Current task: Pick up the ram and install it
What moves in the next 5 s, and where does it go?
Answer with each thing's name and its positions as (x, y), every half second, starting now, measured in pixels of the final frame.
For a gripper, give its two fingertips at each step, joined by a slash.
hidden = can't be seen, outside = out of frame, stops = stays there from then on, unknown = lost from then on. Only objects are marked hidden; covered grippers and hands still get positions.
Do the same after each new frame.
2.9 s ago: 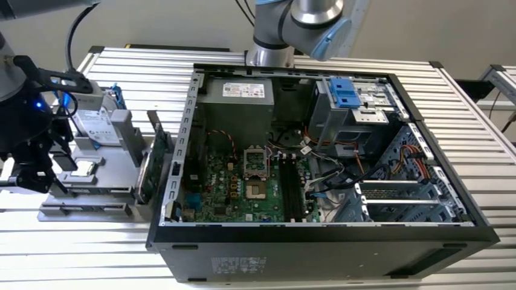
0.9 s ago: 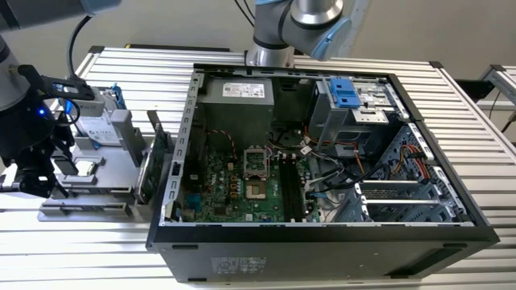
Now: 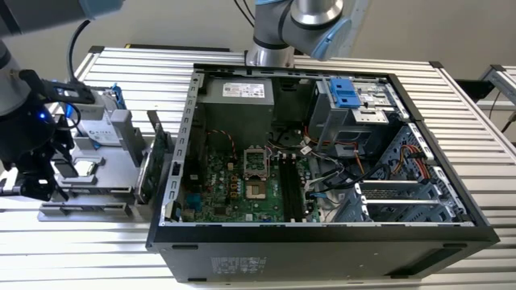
gripper: (72, 161)/(51, 209) (72, 163)/(52, 211) (73, 164)/(53, 212) (74, 165)/(55, 213) (75, 166)/(56, 213) (75, 167)/(56, 214) (76, 169)/(58, 216) (77, 171)/(60, 217) (79, 172)/(61, 219) (80, 174)/(63, 220) (81, 176)/(65, 222)

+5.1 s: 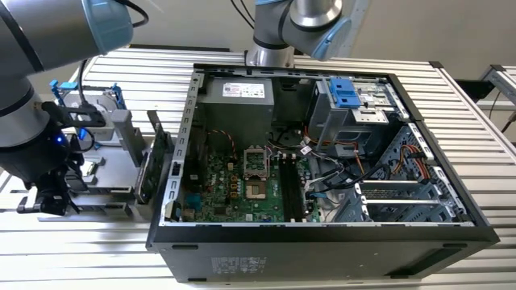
gripper: (82, 176)/(65, 222) (83, 178)/(67, 224) (85, 179)/(69, 224) (86, 180)/(71, 225) (88, 181)/(72, 226) stops

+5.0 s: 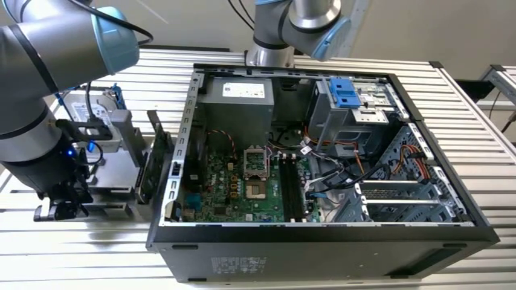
gripper: (88, 184)/(73, 229) (89, 183)/(74, 227) (89, 183)/(74, 227) (89, 184)/(74, 228) (88, 185)/(73, 230) (88, 185)/(73, 230) (88, 185)/(73, 230) (88, 185)/(73, 230) (84, 210)/(84, 210) stops

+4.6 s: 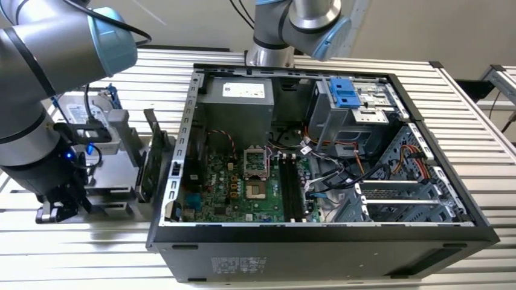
RAM stick: (84, 209) (84, 209) (84, 209) (83, 209) (81, 208) (80, 207) (79, 206) (78, 205) stops

